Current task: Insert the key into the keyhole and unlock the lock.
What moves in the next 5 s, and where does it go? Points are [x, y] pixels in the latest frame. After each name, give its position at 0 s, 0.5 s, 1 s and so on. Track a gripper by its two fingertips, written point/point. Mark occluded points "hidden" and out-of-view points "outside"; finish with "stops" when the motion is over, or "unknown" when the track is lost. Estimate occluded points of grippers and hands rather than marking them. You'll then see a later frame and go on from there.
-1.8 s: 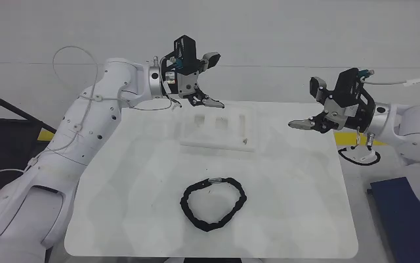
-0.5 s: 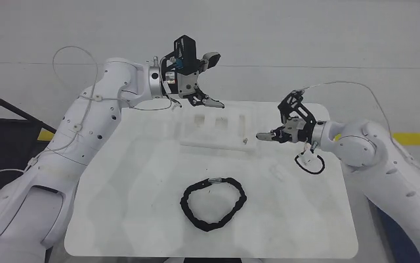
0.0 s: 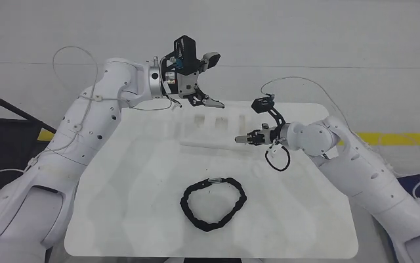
silver key: hidden hidden hidden hidden hidden hidden [245, 141] [244, 139] [246, 134] [256, 132] [263, 130]
robot's right gripper: [235, 140]/[260, 131] [230, 143]/[257, 139] [230, 143]/[257, 139] [223, 143]/[253, 138] [229, 140]/[247, 140] [235, 140]/[247, 141] [238, 144]/[246, 144] [243, 141]/[244, 141] [245, 135]/[245, 135] [253, 138]/[254, 138] [268, 132]/[269, 132]

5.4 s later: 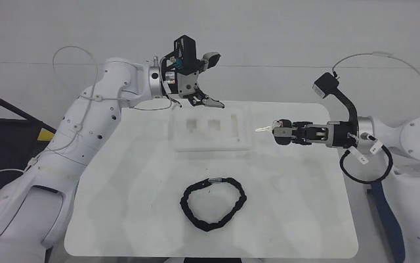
robot's left gripper: [219, 55]/[223, 108] [218, 55]/[223, 108] [214, 84]/[218, 129] [211, 125]/[212, 164] [214, 153]/[212, 193] [212, 156]/[208, 196] [215, 160]/[213, 200] [214, 163]/[213, 202] [216, 167]/[215, 196] [216, 178]/[216, 185] [225, 172]/[225, 174]

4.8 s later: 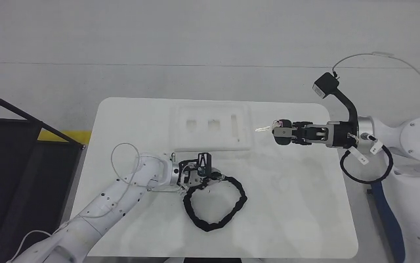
silver key: [268, 128] [265, 136] [265, 149] [265, 156] [266, 154] [266, 155] [266, 158] stops
black chain lock: [215, 203] [225, 197] [239, 185] [247, 178] [246, 174] [245, 172] stops
robot's left gripper: [220, 176]/[220, 178] [236, 170]/[236, 172] [250, 167]/[250, 170] [255, 163]/[255, 165] [254, 160]/[254, 162] [252, 156]/[252, 158] [252, 157]/[252, 159] stops
robot's right gripper: [272, 132]/[272, 132] [268, 140]/[268, 140] [268, 158]/[268, 158] [264, 160]/[264, 160] [263, 159]/[264, 159] [266, 161]/[266, 161] [266, 165]/[266, 165] [264, 166]/[265, 166] [265, 165]/[265, 165] stops

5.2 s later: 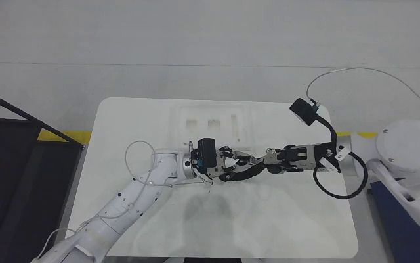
silver key: [265, 158] [265, 159] [266, 159] [267, 160] [268, 161] [267, 161] [266, 161] [265, 159] [265, 158] [266, 153] [269, 147]
robot's left gripper: [252, 158]/[253, 161] [255, 158]/[256, 160] [257, 158]/[257, 160] [258, 159]/[258, 161] [259, 160]/[260, 162] [260, 160]/[260, 162] [261, 161]/[261, 163] [261, 162]/[262, 164] [262, 161]/[262, 163] [260, 153]/[260, 155] [258, 150]/[258, 152]
robot's right gripper: [263, 160]/[264, 161] [265, 160]/[266, 160] [266, 160]/[267, 160] [265, 159]/[266, 159] [269, 161]/[269, 161] [268, 162]/[269, 162] [267, 162]/[268, 162] [267, 162]/[267, 162] [265, 164]/[267, 164] [252, 157]/[293, 147] [262, 171]/[298, 140]

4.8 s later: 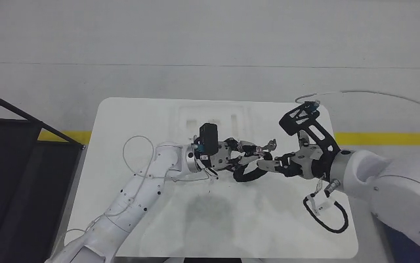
silver key: [268, 147] [270, 147] [266, 149] [266, 153] [265, 156] hidden hidden [262, 151] [259, 154] [256, 157] [255, 158]
black chain lock: [252, 165] [248, 166] [242, 168] [242, 170] [243, 172] [242, 172] [241, 172] [241, 168] [234, 168] [229, 170] [227, 171]
robot's left gripper: [259, 150]/[259, 152] [258, 150]/[258, 152] [253, 154]/[253, 156] [255, 157]/[255, 159] [259, 160]/[259, 162] [260, 161]/[260, 163] [262, 161]/[262, 163] [256, 153]/[256, 155] [250, 157]/[250, 159] [244, 160]/[244, 162] [243, 159]/[243, 161]
robot's right gripper: [257, 166]/[296, 140] [265, 173]/[300, 141] [262, 174]/[294, 132] [258, 181]/[286, 135] [253, 186]/[278, 138] [248, 190]/[272, 141] [244, 194]/[266, 143] [254, 181]/[281, 133] [256, 184]/[278, 133] [254, 174]/[264, 139] [255, 158]/[255, 157]

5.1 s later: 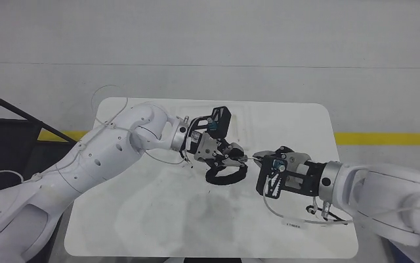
silver key: [255, 158] [255, 158] [255, 158] [256, 157] [258, 156] [258, 151] [244, 164] [234, 184] [233, 192] [234, 195] [236, 198]
black chain lock: [227, 171] [228, 171] [228, 171] [231, 171] [236, 172] [238, 170] [235, 177] [229, 183] [227, 185] [229, 186] [230, 187]
robot's left gripper: [243, 159]/[243, 161] [244, 160]/[244, 162] [246, 161]/[245, 163] [243, 155]/[243, 157] [248, 158]/[248, 160] [250, 157]/[249, 159] [232, 164]/[232, 165] [222, 189]/[222, 190] [223, 156]/[222, 190] [231, 106]/[228, 159] [231, 89]/[228, 143]
robot's right gripper: [254, 158]/[255, 158] [253, 161]/[253, 160] [252, 161]/[252, 160] [248, 177]/[264, 152] [241, 194]/[262, 154] [250, 167]/[251, 166] [268, 172]/[269, 170] [260, 185]/[262, 182] [249, 197]/[268, 162] [254, 165]/[278, 124] [266, 148]/[292, 104]

